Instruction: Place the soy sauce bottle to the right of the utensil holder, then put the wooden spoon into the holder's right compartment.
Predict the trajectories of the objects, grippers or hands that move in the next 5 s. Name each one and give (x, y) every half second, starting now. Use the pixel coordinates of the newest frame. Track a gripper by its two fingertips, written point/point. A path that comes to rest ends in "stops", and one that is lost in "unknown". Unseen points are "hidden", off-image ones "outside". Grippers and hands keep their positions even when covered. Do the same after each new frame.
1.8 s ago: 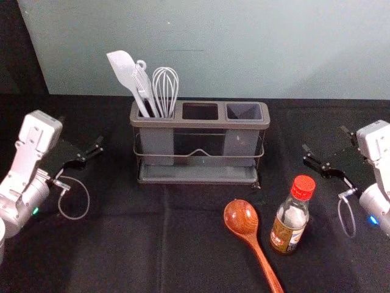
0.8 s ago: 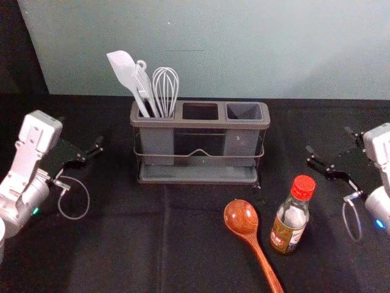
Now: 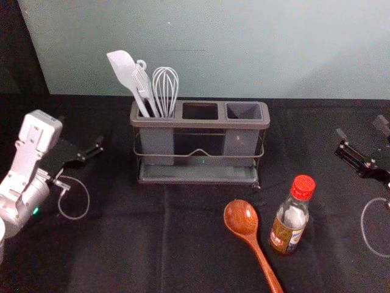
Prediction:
soy sauce bottle with red cap: (291, 217) (291, 217) (291, 217) (291, 217) (291, 217) (293, 216) (302, 193) (312, 164) (300, 151) (281, 140) (280, 139)
robot's right gripper: (335, 137)/(375, 122) (312, 156)/(345, 139) (278, 185)/(310, 160) (275, 196)/(308, 170) (274, 195)/(303, 173) (284, 187)/(298, 177) (298, 173)/(312, 163) (319, 131)/(333, 125) (292, 114)/(306, 109) (280, 108)/(293, 103) (281, 102)/(303, 97)

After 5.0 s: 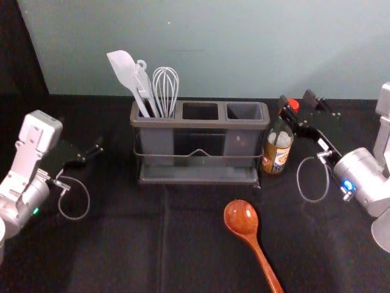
robot's right gripper: (281, 102)/(303, 97) (292, 83)/(328, 74) (271, 121)/(307, 98) (233, 193)/(265, 166) (231, 197)/(263, 170) (224, 208)/(256, 182) (229, 225)/(264, 203) (227, 228)/(262, 207) (223, 225)/(256, 205) (222, 228)/(255, 208) (222, 231)/(255, 211)

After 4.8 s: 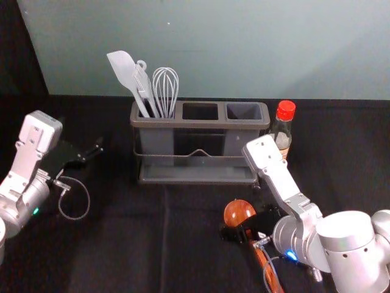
wooden spoon: (252, 242) (252, 242) (258, 234) (264, 209) (268, 164) (272, 119) (256, 89) (249, 51) (245, 49) (241, 66) (240, 88)
robot's right gripper: (222, 230)/(255, 210) (223, 230)/(254, 212) (228, 217)/(257, 199) (228, 193)/(256, 170) (235, 146)/(266, 123) (244, 98)/(282, 75) (231, 69)/(268, 47) (222, 26)/(259, 7) (224, 18)/(260, 0) (217, 44)/(250, 27) (216, 64)/(248, 48)

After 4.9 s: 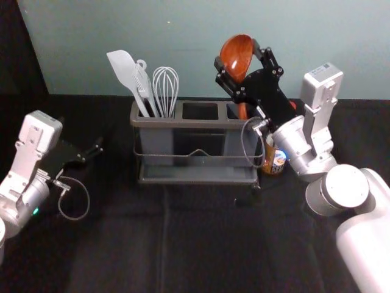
wooden spoon: (240, 86) (238, 96) (237, 107) (234, 110) stops
robot's right gripper: (217, 62)/(248, 46) (215, 72)/(246, 55) (214, 73)/(252, 55) (221, 68)/(262, 46) (255, 58)/(300, 36) (322, 46)/(372, 36) (338, 93)/(382, 87) (317, 130)/(355, 115) (308, 140)/(342, 120) stops

